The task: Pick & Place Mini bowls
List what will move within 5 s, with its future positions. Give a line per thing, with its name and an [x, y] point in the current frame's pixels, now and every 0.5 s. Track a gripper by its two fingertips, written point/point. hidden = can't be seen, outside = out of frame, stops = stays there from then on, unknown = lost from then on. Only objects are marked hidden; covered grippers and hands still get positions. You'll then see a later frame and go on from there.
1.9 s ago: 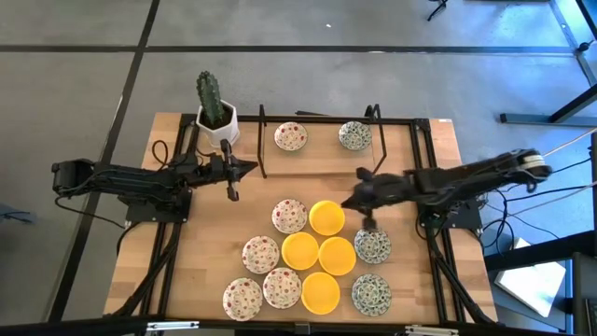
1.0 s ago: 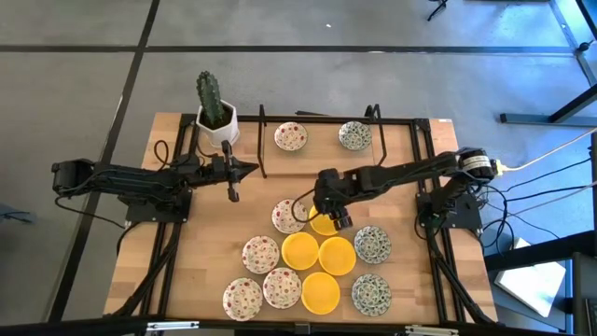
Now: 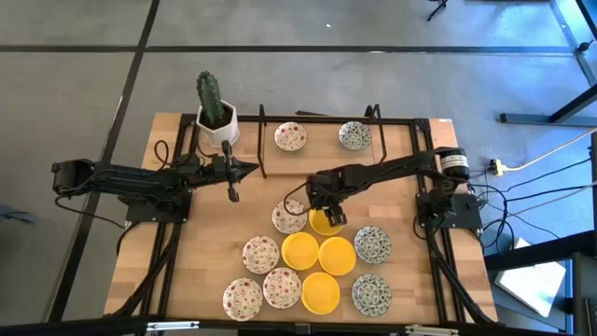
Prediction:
yellow mini bowl: [326, 218] [326, 218] [327, 215] [328, 211] [362, 206] [368, 207] [356, 196] [336, 175] [324, 160] stops
robot's right gripper: [321, 210]/[318, 198] [322, 208]/[320, 203] [318, 199]/[318, 199] [322, 183]/[322, 183] [363, 185]/[363, 185] [366, 190]/[366, 190] [363, 174]/[363, 174] [339, 143]/[339, 143] [324, 146]/[324, 145] stops

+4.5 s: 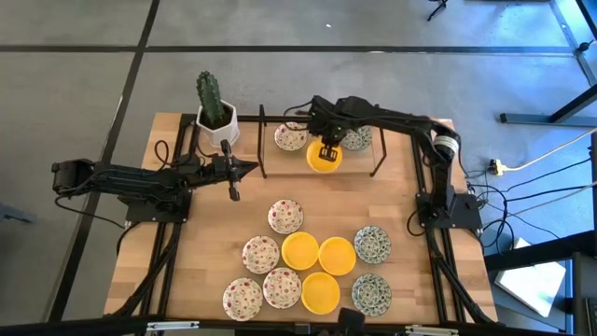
robot's left gripper: [259, 164]/[259, 164] [259, 164]/[259, 164] [259, 164]/[259, 164] [259, 164]/[259, 164] [259, 164]/[259, 164] [259, 162]/[259, 162] [257, 157]/[257, 157] [261, 185]/[261, 185] [256, 225]/[256, 226] [243, 263]/[244, 272] [235, 272]/[237, 286]
robot's right gripper: [325, 140]/[325, 140] [324, 143]/[325, 143] [326, 141]/[327, 138] [326, 134]/[327, 129] [314, 142]/[313, 141] [375, 186]/[375, 185] [387, 191]/[387, 191] [383, 183]/[383, 183] [383, 183]/[383, 183] [380, 187]/[380, 186] [380, 187]/[380, 186]

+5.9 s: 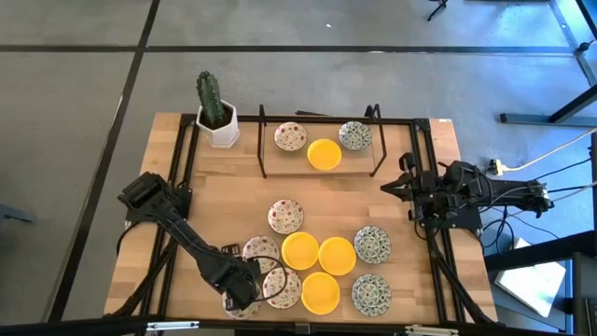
red floral bowl with green outside: [242, 298] [238, 298] [245, 280] [274, 216] [296, 150] [301, 125] [295, 130] [293, 134] stops
robot's left gripper: [239, 273]/[241, 286] [239, 283]/[239, 284] [247, 268]/[246, 269] [273, 190]/[273, 191] [293, 120]/[293, 121] [292, 110]/[292, 110] [287, 120]/[287, 120] [286, 124]/[286, 124] [284, 126]/[285, 126] stops

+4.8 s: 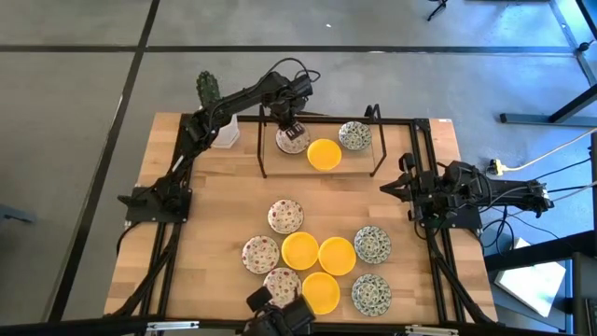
robot's left gripper: [284, 126]/[285, 129] [282, 117]/[287, 125] [291, 118]/[292, 129] [263, 155]/[263, 160] [255, 174]/[255, 174] [231, 172]/[231, 172] [242, 173]/[242, 173] [239, 168]/[239, 169] stops
robot's right gripper: [379, 189]/[378, 188] [379, 189]/[378, 188] [379, 189]/[378, 188] [379, 189]/[378, 188] [380, 187]/[380, 186] [382, 195]/[381, 194] [381, 196]/[381, 194] [381, 197]/[380, 195] [378, 193]/[378, 192] [361, 214]/[361, 214] [372, 234]/[370, 227]

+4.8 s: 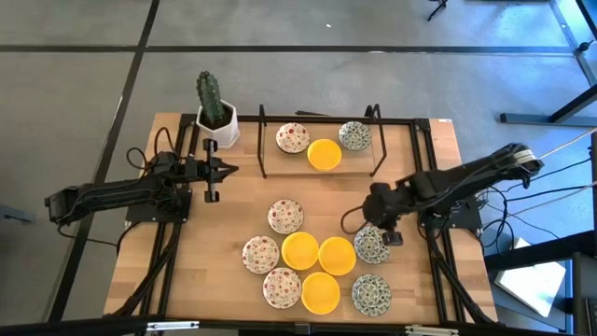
blue floral bowl with teal outside: [372, 245] [372, 245] [372, 245] [372, 245] [375, 245] [370, 233] [365, 217] [360, 188] [353, 149] [354, 132] [355, 133]
robot's right gripper: [370, 227]/[369, 224] [369, 235]/[366, 223] [368, 238]/[364, 225] [365, 239]/[361, 227] [364, 232]/[363, 228] [361, 217]/[360, 217] [365, 197]/[365, 196] [366, 175]/[366, 175] [351, 121]/[351, 120] [360, 117]/[361, 117] [359, 122]/[360, 121]

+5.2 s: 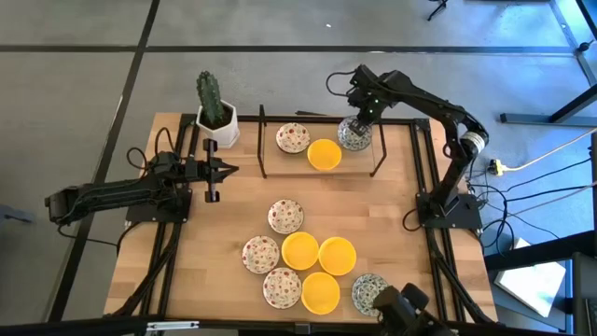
robot's right gripper: [362, 121]/[362, 121] [364, 122]/[364, 122] [365, 122]/[367, 119] [343, 106]/[346, 102] [354, 140]/[354, 140] [391, 178]/[391, 177] [387, 185]/[387, 185] [387, 183]/[386, 182] [387, 183]/[386, 182] [387, 183]/[387, 182] [368, 195]/[368, 195]

